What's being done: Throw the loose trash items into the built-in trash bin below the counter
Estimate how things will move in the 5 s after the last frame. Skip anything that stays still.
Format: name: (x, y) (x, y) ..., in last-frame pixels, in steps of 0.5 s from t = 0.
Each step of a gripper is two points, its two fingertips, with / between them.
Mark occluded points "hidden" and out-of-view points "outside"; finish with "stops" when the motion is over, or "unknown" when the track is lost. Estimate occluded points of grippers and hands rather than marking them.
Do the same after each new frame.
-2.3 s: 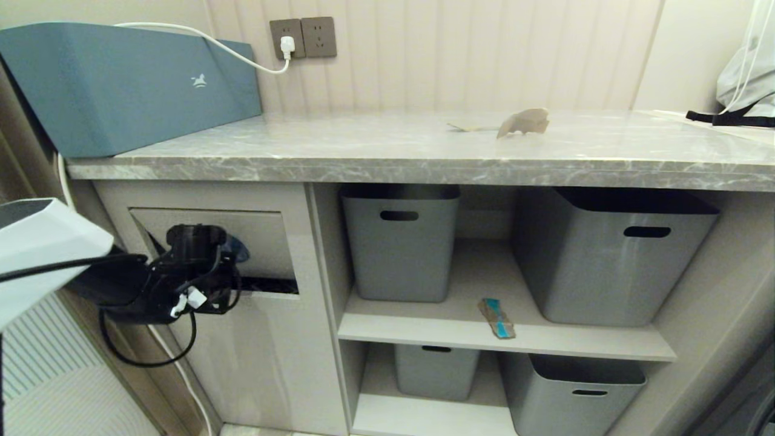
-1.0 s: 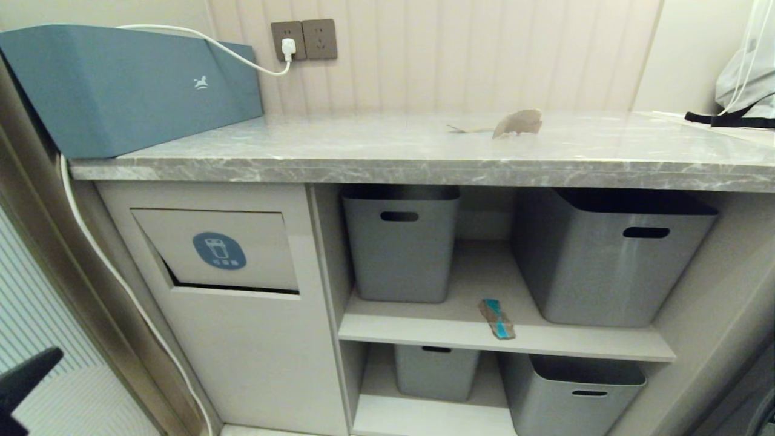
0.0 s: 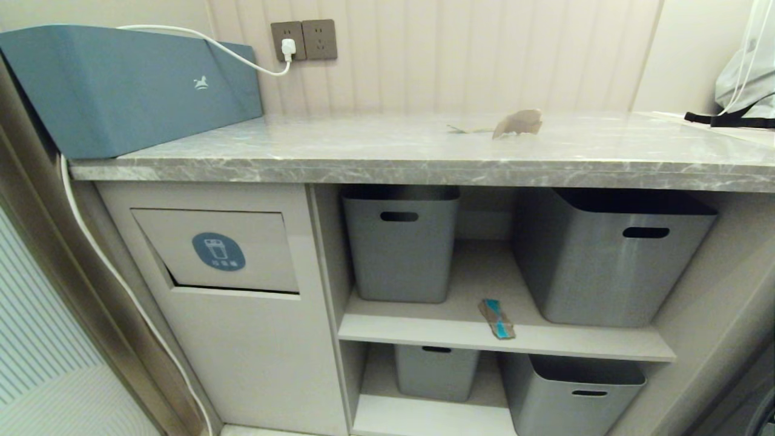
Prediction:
curved brown cardboard scrap: (518, 122) (518, 122) (518, 129) (513, 160) (504, 203) (498, 234) (497, 239) stops
thin tan cardboard strip: (472, 128) (472, 128) (472, 134) (471, 162) (467, 201) (466, 229) (465, 234) stops
trash bin flap with blue sticker: (218, 251) (218, 251) (219, 255) (227, 277) (239, 306) (247, 328) (249, 332) stops

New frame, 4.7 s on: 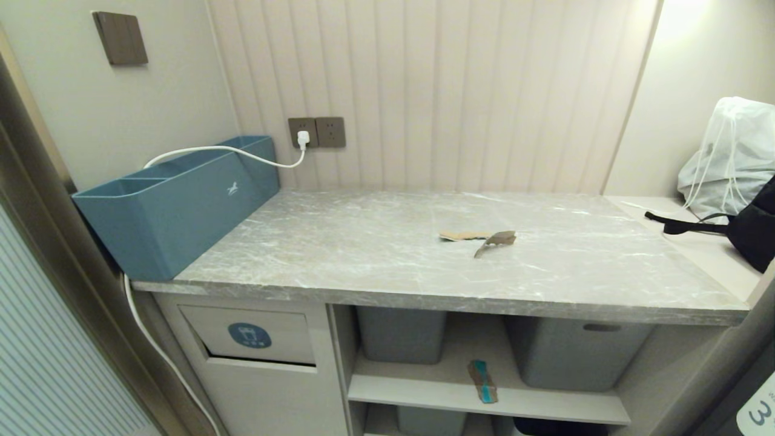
curved brown cardboard scrap: (496, 242) (496, 242) (496, 242) (496, 242) (496, 242) (496, 242) (496, 242) (491, 239) (487, 237) (480, 235) (490, 218)
robot's right gripper: outside (656, 176)/(658, 176) (536, 180)/(537, 180) (509, 194)/(511, 193) (502, 216)/(520, 209) (501, 229)/(532, 214) (496, 245)/(530, 225) (486, 235)/(520, 214) (481, 239)/(515, 217) (485, 239)/(503, 226) (486, 229)/(487, 228)

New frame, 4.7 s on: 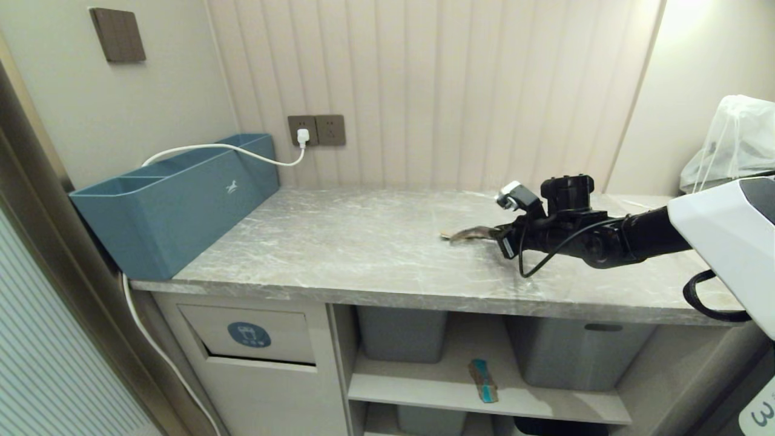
curved brown cardboard scrap: (473, 234) (505, 203) (537, 173) (551, 152) (498, 168) (444, 184) (383, 227) (331, 252) (318, 255) (319, 257) (322, 260)
robot's left gripper: outside outside outside outside outside outside (159, 248)/(190, 259) (282, 251)/(317, 271) (301, 248)/(340, 263) (303, 248)/(343, 260) (307, 241)/(343, 251)
robot's right gripper: (488, 232)/(494, 227) (486, 225)/(487, 224) (519, 189)/(521, 188) (598, 161)/(600, 160) (658, 202)/(661, 201) (509, 196)/(511, 195) (402, 242)/(403, 240) (352, 267)/(354, 265) (339, 273)/(341, 271) (345, 272)/(346, 270) (347, 276)/(348, 274)

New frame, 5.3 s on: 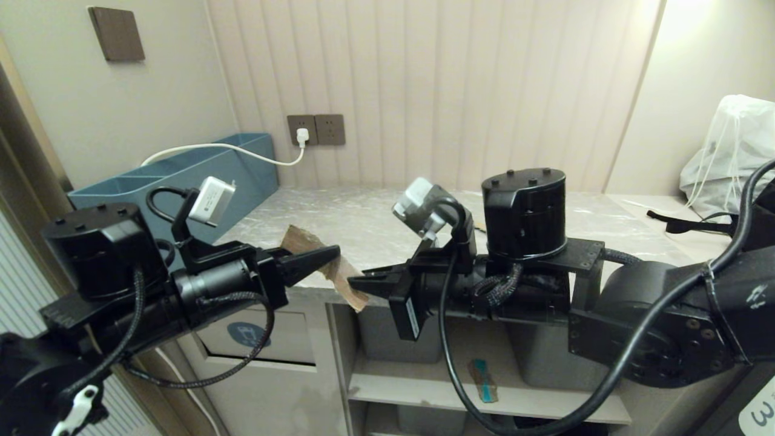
curved brown cardboard scrap: (325, 264) (326, 263) (297, 261) (241, 275) (199, 312) (158, 349) (137, 365) (146, 352) (153, 360) (159, 341) (179, 316)
thin tan cardboard strip: (475, 225) (475, 225) (475, 225) (475, 225) (475, 225) (475, 225) (475, 225) (475, 224) (477, 210) (481, 180) (486, 155)
trash bin flap with blue sticker: (249, 334) (249, 334) (249, 334) (249, 334) (249, 334) (249, 334) (249, 334) (249, 333) (243, 320) (234, 295) (226, 275)
robot's left gripper: (315, 243)/(334, 249) (326, 244)/(327, 245) (305, 249)/(307, 249) (206, 257)/(208, 257) (137, 339)/(139, 339) (113, 344)/(115, 343) (102, 343)/(104, 341) (121, 347)/(122, 345) (130, 357)/(131, 355) (136, 338)/(138, 336) (161, 316)/(162, 314)
robot's right gripper: (345, 281)/(346, 279) (338, 285)/(339, 283) (353, 301)/(380, 268) (519, 214)/(562, 199) (696, 312)/(764, 299) outside outside outside outside stops

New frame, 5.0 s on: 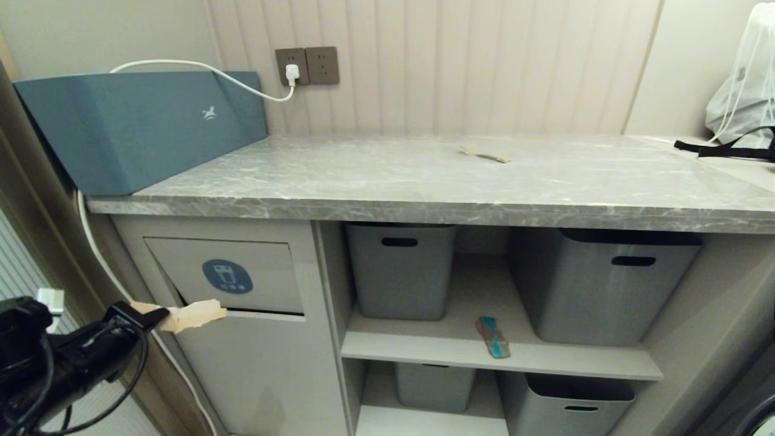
curved brown cardboard scrap: (179, 316) (205, 282) (222, 272) (229, 263) (225, 262) hidden hidden hidden hidden hidden hidden
trash bin flap with blue sticker: (226, 275) (227, 273) (229, 268) (232, 257) (232, 256) (233, 255) (236, 250) (233, 254) (227, 269) stops
robot's left gripper: (161, 316)/(162, 314) (190, 279)/(191, 278) (211, 275)/(211, 273) (223, 265)/(223, 263) (227, 267)/(227, 266) (229, 276)/(230, 260) (230, 284)/(233, 255) (223, 292)/(227, 257) (202, 269)/(202, 267) (159, 291)/(159, 289) (109, 308)/(110, 307)

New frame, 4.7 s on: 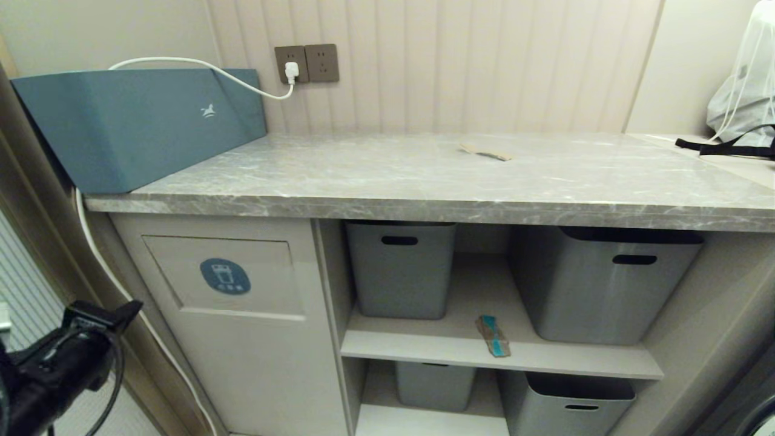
robot's left gripper: (135, 306)/(135, 304) (71, 339)/(73, 338) outside outside outside outside stops
robot's right gripper: outside outside outside outside outside outside (753, 390)/(756, 388) (622, 356)/(623, 356) (559, 371)/(561, 370) (517, 381)/(518, 380) (493, 362)/(495, 362)

